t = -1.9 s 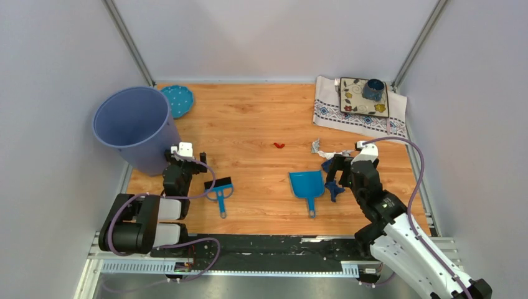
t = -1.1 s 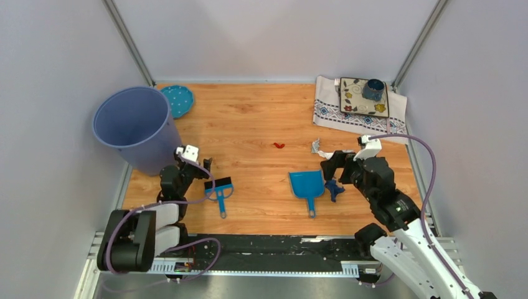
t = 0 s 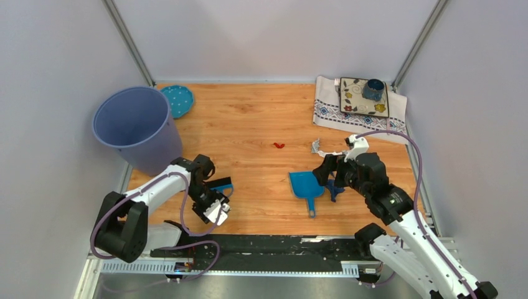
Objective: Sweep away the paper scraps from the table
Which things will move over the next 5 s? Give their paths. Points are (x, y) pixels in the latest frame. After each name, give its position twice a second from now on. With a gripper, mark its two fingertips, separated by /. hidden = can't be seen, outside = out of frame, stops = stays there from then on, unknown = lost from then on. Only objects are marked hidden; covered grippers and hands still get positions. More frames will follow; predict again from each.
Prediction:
blue hand brush: (219, 193) (220, 194) (211, 194) (226, 173) (231, 174) (232, 174) (232, 174) (232, 173) (232, 173) (239, 172) (239, 172)
robot's left gripper: (222, 208)/(212, 219) (225, 208)/(214, 217) (219, 217)/(219, 217) (248, 166)/(248, 166) (251, 167)/(251, 167) (252, 167)/(252, 167) (251, 167)/(251, 167) (250, 165)/(250, 165) (250, 164)/(250, 164) (250, 163)/(252, 175) (251, 169)/(251, 170)
robot's right gripper: (314, 171)/(336, 169) (313, 172)/(334, 170) (313, 174)/(334, 171) (292, 163)/(309, 163) (260, 158)/(270, 159) (251, 160)/(259, 161) (248, 161)/(253, 162) (248, 160)/(251, 161) (249, 160)/(249, 160) (255, 158)/(255, 158) (251, 161)/(259, 162)

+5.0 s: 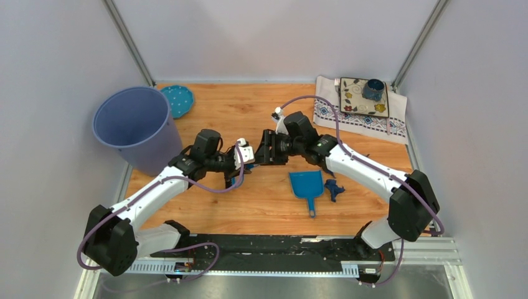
blue hand brush: (239, 172) (250, 167) (303, 131) (334, 140) (345, 146) (347, 149) (348, 150) (348, 152) (365, 151) (383, 158) (367, 193)
blue dustpan: (308, 188) (308, 188) (308, 188) (308, 188) (308, 188) (308, 188) (308, 188) (294, 188) (266, 173) (248, 191) (246, 190)
jagged dark blue paper scrap: (334, 190) (334, 190) (334, 190) (334, 190) (334, 190) (334, 190) hidden (370, 221) (374, 224) stops
robot's left gripper: (251, 169)/(251, 171) (252, 169)/(252, 172) (247, 153)/(258, 165) (288, 184)/(304, 196) (295, 194)/(313, 203) (297, 202)/(316, 212) (304, 205)/(323, 213) (282, 206)/(282, 206) (246, 189)/(246, 189) (222, 202)/(222, 202) (222, 198)/(222, 198)
robot's right gripper: (251, 161)/(260, 162) (251, 163)/(252, 163) (306, 129)/(307, 129) (347, 141)/(348, 141) (355, 146)/(355, 146) (355, 150)/(355, 150) (357, 151)/(357, 151) (358, 152)/(358, 152) (371, 151)/(371, 151) (391, 159)/(392, 159) (369, 191)/(369, 191)

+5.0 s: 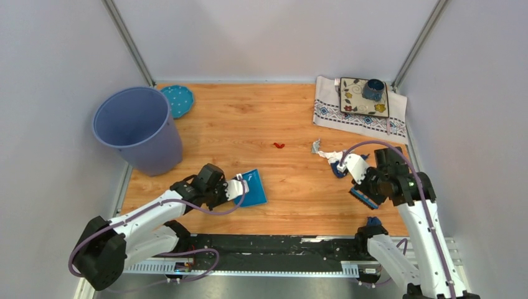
blue hand brush: (365, 195) (386, 181) (380, 203) (358, 155) (378, 176) (403, 187) (387, 192) (403, 177) (377, 196) (338, 183) (327, 179)
jagged dark blue paper scrap: (374, 224) (374, 224) (374, 224) (374, 224) (374, 224) (374, 224) (374, 224) (371, 224) (357, 225) (337, 221) (337, 221)
robot's right gripper: (369, 192)/(369, 192) (399, 184)/(399, 184) (380, 199)/(380, 198) (361, 151)/(361, 151) (391, 174)/(391, 174) (420, 178)/(420, 178) (394, 187)/(394, 187) (415, 174)/(415, 174) (379, 186)/(380, 187) (336, 164)/(336, 164) (331, 153)/(331, 154)

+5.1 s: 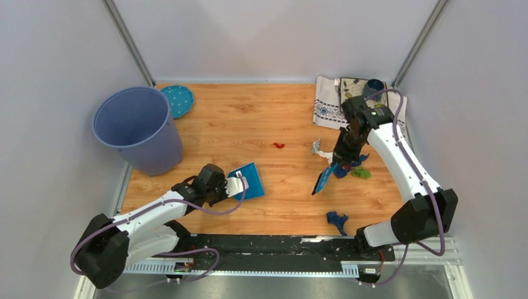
blue hand brush: (324, 178) (350, 189) (346, 201) (300, 189) (287, 158) (294, 205) (312, 219) (324, 185) (309, 159) (288, 143) (279, 141)
jagged dark blue paper scrap: (337, 221) (337, 221) (336, 225) (306, 231) (306, 227) (306, 228) (311, 224) (325, 193) (316, 174) stops
robot's left gripper: (221, 193)/(221, 193) (222, 194)/(222, 194) (223, 193)/(223, 193) (223, 193)/(223, 193) (223, 193)/(223, 193) (223, 190)/(223, 190) (222, 186)/(222, 186) (222, 188)/(222, 188) (221, 194)/(222, 199) (215, 204)/(217, 214) (221, 202)/(223, 211)
robot's right gripper: (335, 165)/(335, 165) (358, 177)/(359, 178) (347, 187)/(347, 187) (309, 175)/(310, 175) (289, 151)/(289, 151) (301, 196)/(301, 196) (315, 216)/(315, 215) (323, 182)/(323, 182) (309, 151)/(309, 150) (290, 135)/(290, 135) (293, 129)/(293, 129)

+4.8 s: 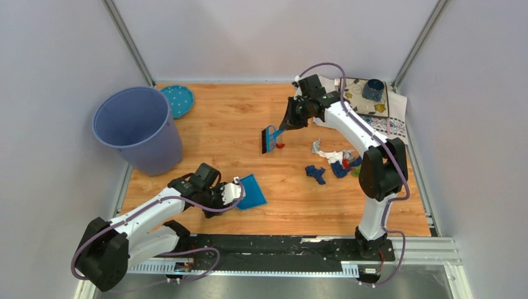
blue hand brush: (271, 138) (292, 147) (328, 165) (316, 172) (277, 169) (269, 157) (297, 139) (270, 157) (263, 150) (271, 146) (273, 157)
blue dustpan: (245, 194) (246, 194) (247, 191) (248, 188) (249, 186) (248, 183) (249, 180) (252, 177) (247, 177) (234, 189) (237, 186)
jagged dark blue paper scrap: (315, 174) (315, 174) (315, 174) (297, 175) (269, 176) (254, 178) (255, 175) (256, 173) (245, 176) (233, 188) (235, 184)
small red paper scrap: (279, 145) (285, 155) (287, 157) hidden hidden (288, 157) (288, 157) hidden hidden (259, 171) (259, 171)
robot's left gripper: (219, 203)/(221, 214) (224, 203)/(224, 203) (225, 200)/(225, 200) (227, 193)/(227, 193) (228, 192)/(228, 192) (226, 190)/(226, 190) (228, 188)/(228, 188) (230, 185)/(230, 185) (226, 183)/(226, 183) (209, 194)/(209, 194) (213, 191)/(213, 191)
robot's right gripper: (283, 127)/(283, 127) (304, 140)/(305, 140) (337, 146)/(337, 146) (329, 165)/(330, 165) (276, 163)/(276, 163) (274, 152)/(275, 151) (300, 127)/(300, 127) (274, 147)/(274, 147) (271, 141)/(271, 140) (278, 138)/(278, 138) (278, 150)/(278, 149)

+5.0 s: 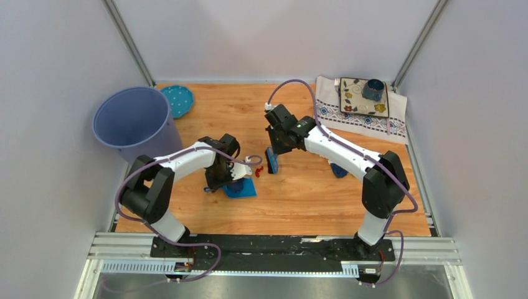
blue hand brush: (273, 158) (263, 160) (273, 145) (321, 127) (321, 151) (319, 157) (317, 159) (317, 156) (328, 147) (333, 139) (309, 154)
blue dustpan: (237, 186) (243, 179) (247, 170) (248, 132) (216, 88) (154, 76) (115, 95) (106, 86) (113, 59) (186, 94) (216, 155)
jagged dark blue paper scrap: (235, 184) (241, 178) (245, 171) (244, 138) (216, 99) hidden hidden hidden hidden hidden hidden
small red paper scrap: (259, 171) (255, 169) (253, 164) (249, 130) (220, 88) hidden hidden hidden hidden hidden hidden
white paper scrap: (331, 156) hidden hidden (331, 156) (331, 156) (331, 156) (331, 156) (331, 156) (331, 156) (331, 156) (323, 163)
grey paper scrap: hidden hidden hidden (316, 146) (316, 146) (316, 146) (316, 146) (316, 146) (316, 146) (316, 146) (302, 154)
robot's left gripper: (213, 190)/(213, 190) (220, 185)/(220, 185) (225, 180)/(225, 180) (226, 148)/(226, 148) (196, 114)/(196, 114) (136, 109)/(136, 109) (91, 121)/(91, 121) (81, 107)/(81, 107) (56, 69)/(56, 69) (162, 116)/(162, 116) (195, 177)/(195, 177)
robot's right gripper: (276, 151)/(276, 151) (262, 155)/(263, 155) (280, 140)/(281, 140) (333, 132)/(333, 132) (331, 153)/(331, 153) (330, 159)/(330, 159) (327, 160)/(327, 160) (324, 160)/(325, 160) (351, 139)/(351, 139) (335, 129)/(335, 129) (304, 150)/(305, 150)

